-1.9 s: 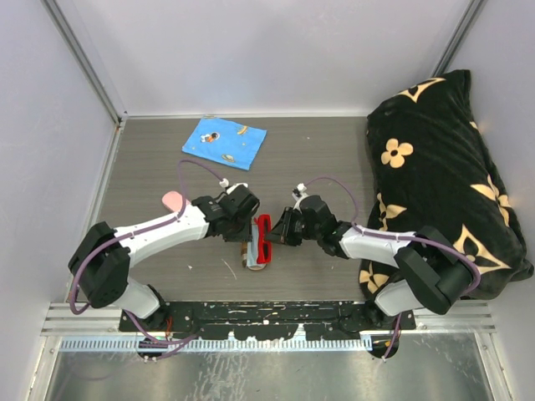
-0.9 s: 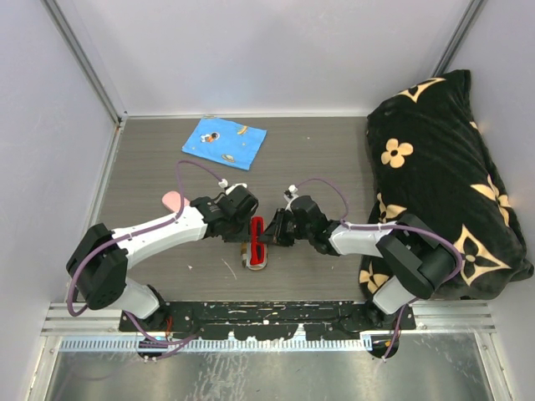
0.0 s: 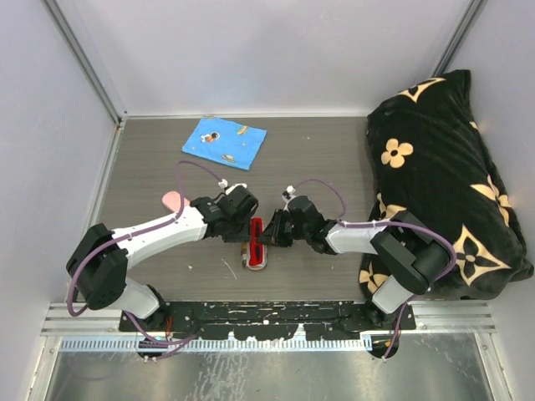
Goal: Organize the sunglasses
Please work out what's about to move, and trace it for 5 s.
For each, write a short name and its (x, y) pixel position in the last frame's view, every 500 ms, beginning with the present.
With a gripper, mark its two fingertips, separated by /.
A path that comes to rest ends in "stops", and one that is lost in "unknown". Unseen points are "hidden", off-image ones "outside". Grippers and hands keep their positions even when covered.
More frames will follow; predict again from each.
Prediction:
robot's left gripper: (241, 240)/(249, 239) (241, 240)/(249, 239) (241, 240)/(249, 240) (241, 240)/(249, 240) (242, 239)/(250, 239) (242, 240)/(250, 239) (242, 240)/(251, 239) (242, 240)/(251, 240) (246, 240)/(257, 240) stops
robot's right gripper: (257, 241)/(258, 241) (257, 242)/(259, 242) (257, 242)/(258, 243) (256, 241)/(258, 242) (256, 240)/(262, 241) (261, 237)/(267, 238) (266, 239)/(272, 239) (269, 238)/(275, 238) (279, 242)/(281, 243) (273, 246)/(274, 247) (272, 247)/(272, 247)

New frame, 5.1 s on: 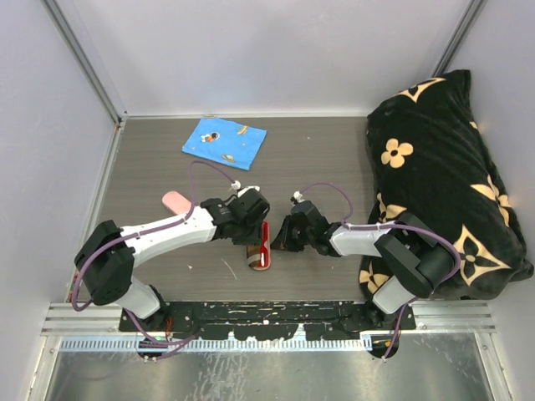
brown plaid glasses case: (259, 246) (261, 246) (261, 246) (261, 246) (261, 245) (237, 225) (194, 223) (168, 230) (171, 229) stops
robot's left gripper: (251, 243)/(261, 243) (259, 245)/(267, 245) (245, 231)/(270, 233) (242, 233)/(272, 236) (248, 242)/(268, 245) (232, 225)/(251, 225) (153, 235)/(168, 222) (158, 236)/(171, 224) (159, 237)/(176, 220) (155, 216)/(178, 196) (146, 195)/(175, 185)
robot's right gripper: (272, 246)/(272, 247) (271, 246)/(272, 247) (282, 230)/(289, 231) (312, 210)/(332, 217) (323, 210)/(344, 218) (321, 212)/(342, 220) (317, 216)/(338, 223) (313, 215)/(336, 222) (312, 212)/(337, 219) (321, 199)/(351, 204) (353, 182)/(389, 183)

